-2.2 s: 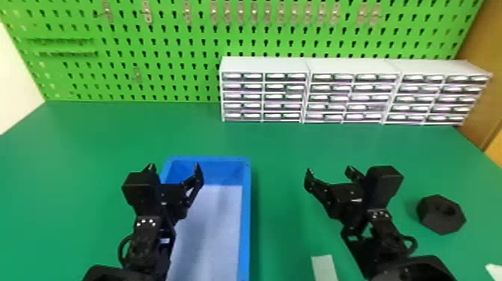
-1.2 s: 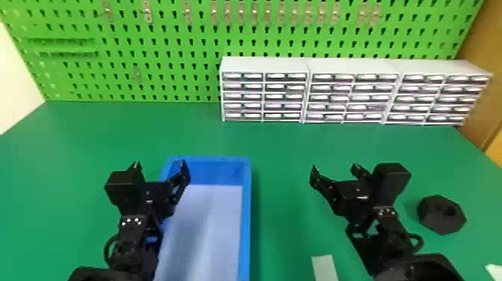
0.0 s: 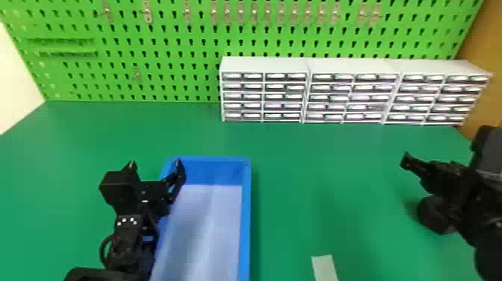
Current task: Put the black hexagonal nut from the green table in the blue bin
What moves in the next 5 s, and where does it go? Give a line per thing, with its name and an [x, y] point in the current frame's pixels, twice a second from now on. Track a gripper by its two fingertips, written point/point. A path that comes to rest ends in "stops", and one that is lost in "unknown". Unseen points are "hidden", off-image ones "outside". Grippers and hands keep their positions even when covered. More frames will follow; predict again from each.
robot's right gripper: [408, 155]/[450, 163] [425, 168]/[469, 179] [438, 181]/[485, 195] [446, 186]/[494, 200] [447, 182]/[495, 195] [452, 180]/[499, 193] [446, 188]/[492, 201] [443, 198]/[489, 211] [446, 204]/[491, 217] [448, 207]/[493, 219] [449, 208]/[481, 217]

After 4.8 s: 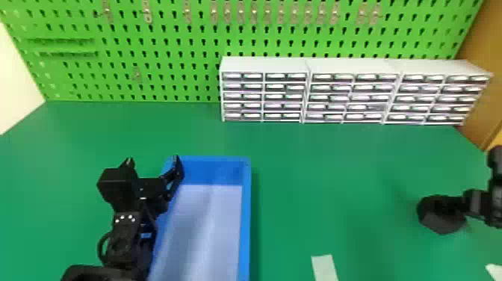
black hexagonal nut: [441, 214] [443, 211] [440, 210] [441, 203] [443, 194] [437, 161] [428, 129] [411, 109] [381, 106] [335, 117] [291, 131]
robot's left gripper: [138, 158]/[179, 157] [138, 158]/[179, 157] [138, 157]/[178, 156] [137, 157]/[178, 156] [137, 157]/[178, 156] [137, 158]/[178, 157] [137, 157]/[178, 156] [136, 154]/[177, 153] [127, 150]/[169, 147] [119, 146]/[162, 142] [119, 145]/[161, 142]
robot's right gripper: [446, 207]/[490, 219] [453, 212]/[466, 216] [449, 216]/[458, 219] [445, 212]/[454, 216] [451, 199]/[459, 202] [448, 162]/[456, 164] [438, 125]/[446, 128] [420, 105]/[429, 106] [391, 103]/[398, 104] [343, 112]/[350, 112] [292, 126]/[298, 125]

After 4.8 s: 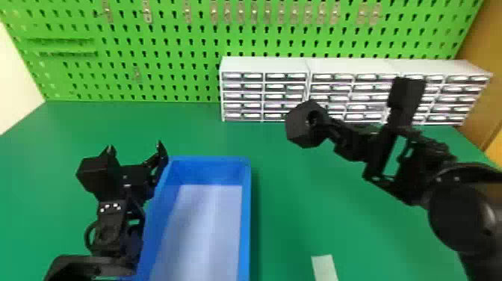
black hexagonal nut: [308, 124] [272, 140] [236, 155] [210, 172] [197, 194] [202, 189] [204, 185] stops
robot's right gripper: [314, 119]/[321, 119] [270, 133]/[276, 132] [238, 149]/[245, 147] [216, 164]/[222, 161] [198, 184]/[205, 180] [193, 192]/[221, 177] [201, 190]/[233, 174] [259, 145]/[290, 138] [308, 104]/[341, 104] [377, 93]/[417, 99] [404, 113]/[450, 120]

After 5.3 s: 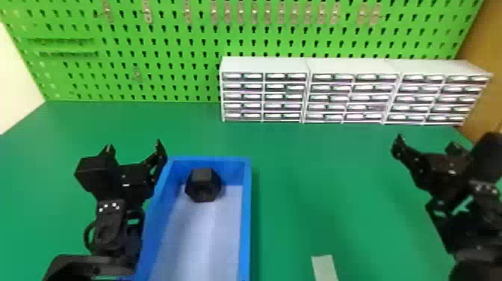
robot's left gripper: [118, 145]/[161, 141] [122, 147]/[164, 143] [131, 151]/[172, 148] [129, 152]/[170, 148] [129, 149]/[170, 146] [130, 149]/[170, 147] [130, 150]/[170, 148] [131, 149]/[171, 147] stops
robot's right gripper: [401, 134]/[449, 141] [384, 158]/[429, 163] [378, 158]/[423, 163] [376, 159]/[422, 163] [376, 159]/[422, 163] [376, 159]/[422, 162] [376, 158]/[422, 162] stops

